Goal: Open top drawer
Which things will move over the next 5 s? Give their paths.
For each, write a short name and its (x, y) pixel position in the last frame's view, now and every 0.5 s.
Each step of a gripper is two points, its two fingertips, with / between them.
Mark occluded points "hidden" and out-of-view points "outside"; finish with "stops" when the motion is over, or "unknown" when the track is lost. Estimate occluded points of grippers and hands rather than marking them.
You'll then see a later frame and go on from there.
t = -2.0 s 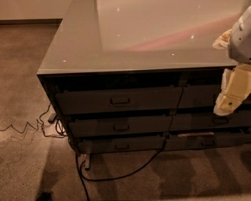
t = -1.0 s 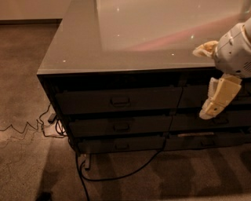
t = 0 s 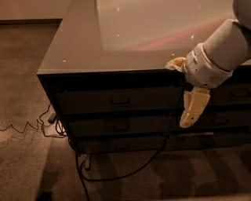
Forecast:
robot gripper with yellow fingers: (167, 67)/(183, 126) (158, 75)/(171, 130) (146, 80)/(157, 128) (142, 80)/(151, 125) (143, 82)/(151, 124) (148, 84)/(155, 126) (151, 83)/(156, 123) (152, 85)/(153, 122) (151, 88)/(151, 123) (150, 87)/(149, 122) (148, 84)/(146, 117)

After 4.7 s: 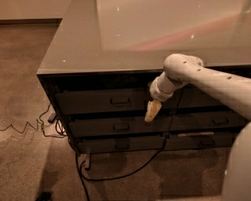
gray drawer with metal handle: (119, 98) (119, 98) (119, 98) (119, 101) (120, 103) (120, 106) (120, 108) (120, 109) (120, 109) stops
green chip bag: hidden hidden hidden hidden hidden (120, 90) (120, 93) (120, 93) (120, 93) stops
robot gripper with yellow fingers: (148, 86)/(147, 121) (148, 87)/(146, 116) (147, 96)/(147, 111) (148, 98)/(147, 111) (149, 99)/(148, 111) (149, 101)/(149, 112) (150, 104)/(149, 116) (150, 105)/(149, 117) (149, 105)/(149, 117) (149, 105)/(149, 117) (148, 106)/(147, 122)

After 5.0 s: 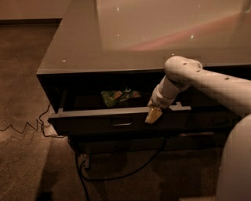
gray drawer with metal handle: (120, 111) (120, 113) (120, 117) (121, 119) (121, 120) (121, 121) (121, 123) stops
green chip bag: (120, 95) (121, 98) (121, 102) (121, 105) (121, 106) (121, 107) (122, 109) stops
robot gripper with yellow fingers: (148, 106)/(147, 122) (152, 105)/(152, 139) (153, 107)/(155, 143) (155, 117)/(157, 147) (156, 121)/(158, 144) (158, 124)/(158, 141) (158, 127)/(159, 143) (159, 129)/(160, 146) (159, 129)/(160, 145) (159, 126)/(161, 148) (160, 116)/(164, 158)

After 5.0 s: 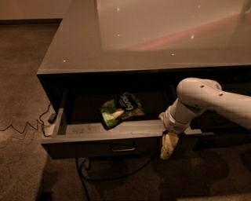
gray drawer with metal handle: (121, 124) (121, 124) (121, 124) (121, 124) (121, 124) (121, 124) (121, 124) (121, 125) (122, 128) (122, 130) (122, 132)
green chip bag: (122, 110) (122, 110) (122, 110) (122, 110) (122, 110) (122, 110) (122, 110) (122, 111) (123, 115) (123, 117) (123, 120)
robot gripper with yellow fingers: (160, 116)/(164, 158) (160, 114)/(165, 157) (161, 107)/(167, 154) (160, 112)/(165, 139) (159, 117)/(161, 125) (156, 118)/(157, 122) (153, 119)/(155, 123) (153, 124)/(155, 128) (156, 130)/(158, 134) (157, 132)/(159, 136) (160, 136)/(162, 139)

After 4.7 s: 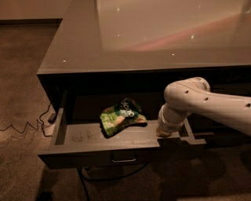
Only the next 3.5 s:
gray drawer with metal handle: (122, 130) (122, 133) (122, 136) (123, 139) (123, 140) (123, 141) (123, 146) (124, 152)
green chip bag: (123, 117) (123, 122) (123, 126) (123, 129) (124, 131) (124, 132) (124, 139) (125, 146)
robot gripper with yellow fingers: (157, 132)/(159, 136) (161, 137)/(163, 141) (165, 142)/(167, 146) (169, 148)/(171, 152) (169, 151)/(172, 155) (169, 151)/(172, 155) (171, 143)/(174, 165) (172, 135)/(176, 176)

